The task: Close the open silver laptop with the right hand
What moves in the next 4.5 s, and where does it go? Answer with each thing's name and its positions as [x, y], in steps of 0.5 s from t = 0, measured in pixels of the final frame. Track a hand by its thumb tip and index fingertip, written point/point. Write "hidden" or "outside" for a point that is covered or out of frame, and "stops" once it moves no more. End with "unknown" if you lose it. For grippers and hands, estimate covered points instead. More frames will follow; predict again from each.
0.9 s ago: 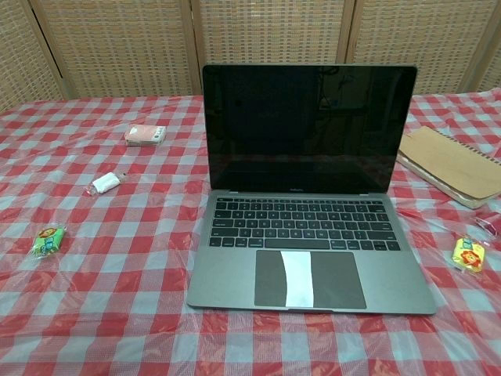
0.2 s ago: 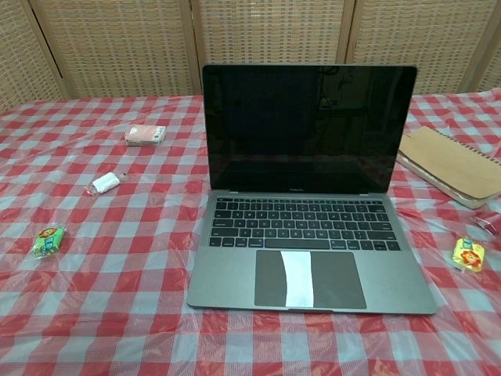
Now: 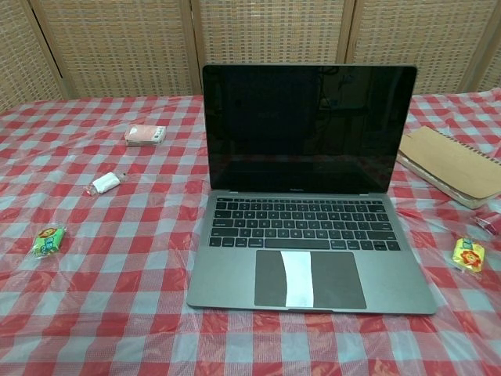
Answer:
silver laptop: [308, 190] [308, 190] [309, 191] [310, 194] [311, 206] [312, 235] [312, 252] stops
right robot hand: outside outside [361, 45]/[334, 68] [351, 56]/[328, 82] [352, 79]/[328, 110] [347, 136]/[328, 176] [339, 199]/[331, 237] [354, 211]/[339, 228] [369, 117]/[308, 74] outside

